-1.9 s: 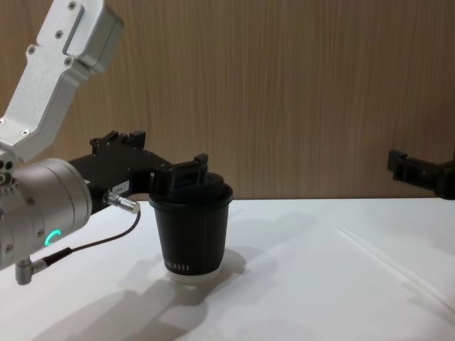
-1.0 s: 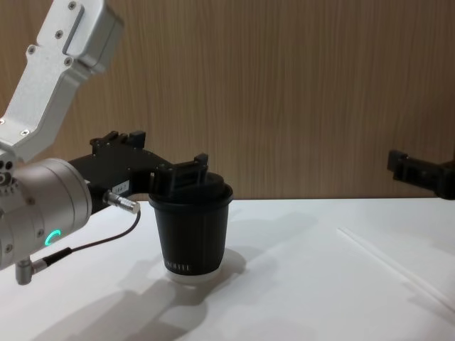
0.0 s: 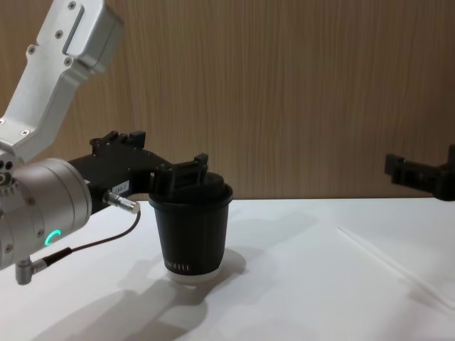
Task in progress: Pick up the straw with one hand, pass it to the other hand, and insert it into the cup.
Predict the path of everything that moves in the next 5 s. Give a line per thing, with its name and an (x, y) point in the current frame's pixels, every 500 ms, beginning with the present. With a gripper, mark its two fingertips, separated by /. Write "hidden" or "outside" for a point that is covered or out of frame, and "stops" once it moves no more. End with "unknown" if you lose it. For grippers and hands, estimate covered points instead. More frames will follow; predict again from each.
white straw: (397, 269) (397, 269) (397, 269) (397, 269) (397, 269) (397, 269) (397, 269) (397, 269) (395, 266) (394, 264) (388, 226)
right gripper: (390, 164)/(453, 156) (393, 193)/(447, 179) (416, 226)/(454, 217) (413, 240)/(454, 234) (410, 254)/(454, 251) (406, 270)/(454, 268) (403, 282)/(454, 274) (408, 286)/(451, 274) (419, 285)/(444, 278) (430, 285)/(438, 282) (426, 250)/(434, 248)

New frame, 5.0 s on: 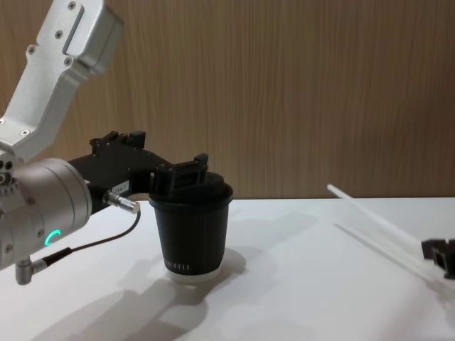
white straw: (388, 226) (376, 137) (367, 53) (356, 19) (344, 12) (333, 11) (327, 11) stops
left gripper: (141, 138)/(203, 161) (141, 138)/(203, 161) (144, 129)/(207, 150) (151, 107)/(214, 118) (163, 78)/(223, 74) (177, 60)/(230, 37) (196, 51)/(240, 15) (220, 31)/(257, 2) (240, 15)/(266, 0) (252, 9)/(275, 0) (263, 6)/(288, 0)
right gripper: (426, 250)/(434, 248) (414, 164)/(422, 163) (395, 78)/(402, 77) (377, 39)/(385, 40) (363, 33)/(371, 33) (352, 32)/(360, 33) (346, 33)/(354, 34) stops

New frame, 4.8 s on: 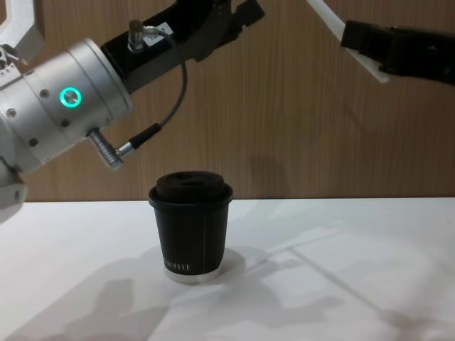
white straw: (325, 11) (325, 11) (325, 11) (325, 11) (324, 12) (323, 13) (319, 20) (307, 28) (261, 28) (212, 19) (177, 17)
left gripper: (258, 7)/(282, 0) (271, 5)/(297, 0) (283, 2)/(312, 0) (291, 1)/(316, 0) (295, 0)/(310, 0) (295, 0)/(301, 0) (289, 0)/(294, 0) (276, 0)/(281, 0) (236, 0)/(242, 0) (195, 0)/(203, 0) (163, 0)/(173, 0)
right gripper: (344, 33)/(352, 35) (344, 33)/(352, 35) (344, 33)/(352, 35) (344, 33)/(352, 35) (344, 33)/(352, 35) (344, 33)/(352, 35) (334, 32)/(356, 34) (318, 31)/(364, 32) (310, 31)/(373, 33) stops

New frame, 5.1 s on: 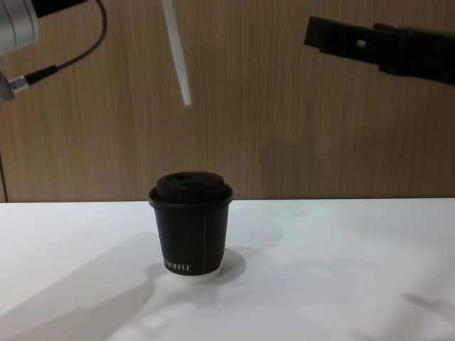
white straw: (171, 18) (166, 42) (166, 62) (168, 74) (170, 82) (171, 89) (172, 99) (174, 114) (171, 127) (171, 151) (171, 157)
left gripper: (157, 0)/(167, 0) (160, 4)/(171, 4) (163, 16)/(174, 17) (166, 31)/(177, 32) (168, 40)/(179, 41) (169, 48)/(180, 49) (170, 59)/(182, 60) (173, 76)/(184, 77) (176, 94)/(197, 95) (167, 102)/(207, 105) (139, 99)/(192, 105)
right gripper: (309, 31)/(375, 33) (309, 31)/(375, 33) (309, 31)/(375, 33) (309, 31)/(375, 33) (309, 31)/(375, 33) (309, 31)/(375, 33) (309, 31)/(375, 33) (309, 31)/(375, 33) (309, 31)/(375, 33) (307, 31)/(374, 33) (294, 28)/(362, 32)

